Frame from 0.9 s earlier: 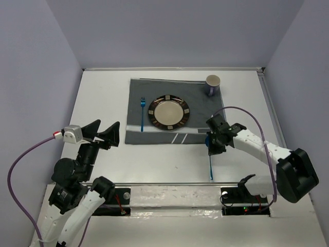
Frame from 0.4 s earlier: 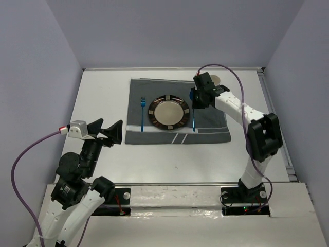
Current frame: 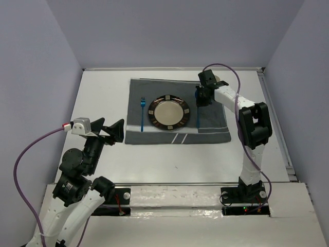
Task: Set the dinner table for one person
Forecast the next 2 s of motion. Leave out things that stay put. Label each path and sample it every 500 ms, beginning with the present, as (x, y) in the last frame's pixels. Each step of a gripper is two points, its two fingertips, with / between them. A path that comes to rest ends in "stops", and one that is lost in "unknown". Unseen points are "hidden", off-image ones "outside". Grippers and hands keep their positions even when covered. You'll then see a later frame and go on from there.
robot's left gripper: (104, 117)/(123, 119) (104, 117)/(122, 118) (103, 117)/(121, 118) (108, 115)/(126, 117) (110, 106)/(128, 109)
robot's right gripper: (198, 106)/(198, 106) (197, 109)/(197, 109) (194, 105)/(200, 105) (189, 114)/(200, 109) (219, 123)/(231, 111)

